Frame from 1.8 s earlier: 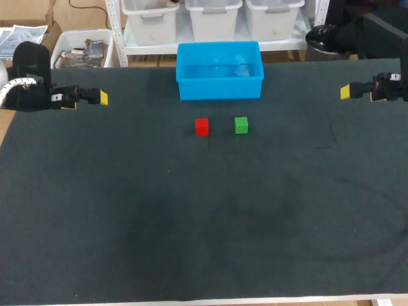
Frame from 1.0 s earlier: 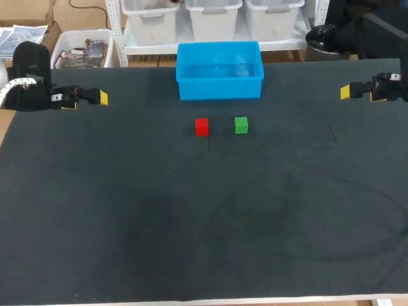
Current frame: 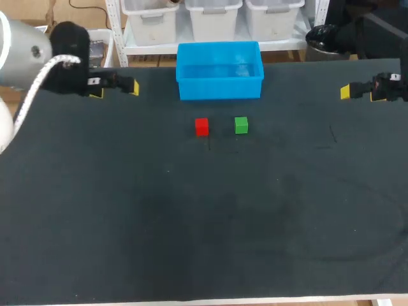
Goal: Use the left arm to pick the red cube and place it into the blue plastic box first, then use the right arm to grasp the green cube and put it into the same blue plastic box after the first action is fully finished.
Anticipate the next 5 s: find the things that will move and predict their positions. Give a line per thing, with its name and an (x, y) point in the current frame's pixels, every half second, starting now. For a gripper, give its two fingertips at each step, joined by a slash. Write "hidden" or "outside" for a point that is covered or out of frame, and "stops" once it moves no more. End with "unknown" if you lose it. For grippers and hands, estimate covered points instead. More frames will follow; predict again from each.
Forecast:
robot's left gripper: (101, 94)/(135, 92) (122, 93)/(158, 92) (138, 89)/(176, 90) (149, 91)/(188, 92) (152, 91)/(191, 92) (152, 91)/(191, 92) (156, 94)/(196, 93) (169, 96)/(209, 93) (171, 95)/(210, 93) (172, 95)/(210, 92) (177, 102)/(216, 100)

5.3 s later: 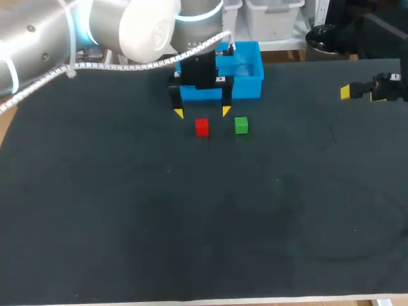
red cube: (202, 127) (202, 127) (202, 127) (202, 127) (202, 127) (202, 127) (198, 126) (198, 113) (199, 93) (196, 75) (200, 58)
robot's left gripper: (182, 115)/(219, 113) (179, 119)/(215, 118) (181, 127)/(216, 125) (179, 132)/(214, 130) (180, 134)/(214, 133) (186, 133)/(209, 132) (190, 132)/(201, 131) (190, 119)/(202, 119) (192, 98)/(204, 98) (189, 80)/(201, 79) (193, 61)/(205, 60)

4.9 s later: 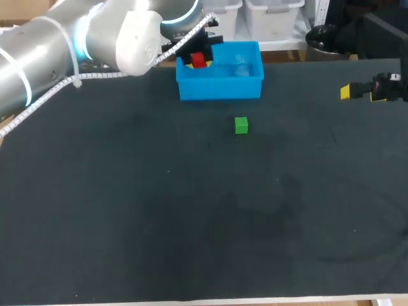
red cube: (199, 61) (201, 52) (200, 48) (204, 73) hidden hidden hidden hidden hidden hidden hidden
robot's left gripper: (193, 65)/(205, 64) (199, 54)/(211, 52) (196, 52)/(207, 49) (194, 56)/(209, 52) (187, 63)/(218, 58) (177, 71)/(210, 68) (165, 78)/(199, 79) (154, 84)/(188, 88) (156, 82)/(190, 88) (160, 70)/(190, 85) (155, 69)/(179, 92)

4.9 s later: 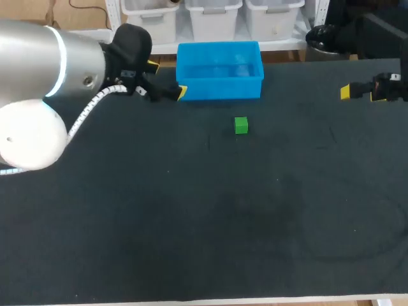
robot's left gripper: (156, 70)/(182, 91) (151, 76)/(169, 101) (149, 78)/(162, 103) stops
robot's right gripper: (344, 96)/(372, 98) (344, 96)/(372, 98) (344, 96)/(372, 98) (344, 96)/(372, 98) (335, 102)/(362, 105) (305, 102)/(336, 104) (256, 80)/(292, 80) (237, 74)/(275, 71) (230, 77)/(268, 74) (224, 75)/(262, 72) (223, 73)/(261, 70)

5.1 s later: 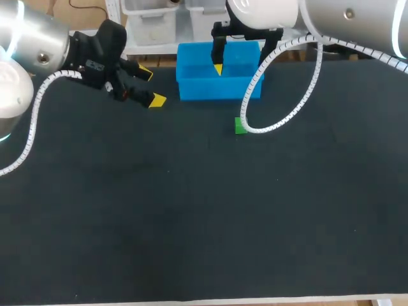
robot's right gripper: (223, 73)/(261, 70) (230, 79)/(268, 73) (228, 89)/(265, 82) (225, 85)/(263, 81) (219, 97)/(257, 94) (229, 114)/(265, 110) (232, 116)/(268, 111) (229, 117)/(264, 112) (226, 120)/(261, 117) (226, 125)/(261, 123) (234, 128)/(255, 127)

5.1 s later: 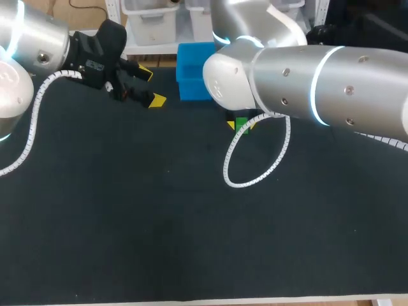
green cube: (242, 126) (244, 122) (248, 105) (252, 87) (255, 71) (253, 57) (252, 45) (247, 39) (243, 34) (239, 38) (237, 69)
robot's right gripper: (236, 128)/(252, 127) (240, 125)/(252, 124) (247, 115)/(259, 114) (248, 93)/(261, 91) (250, 72)/(263, 71) (247, 58)/(260, 57) (245, 46)/(256, 46) (236, 33)/(247, 33) (236, 33)/(246, 32) (233, 40)/(242, 39) (228, 41)/(242, 41)

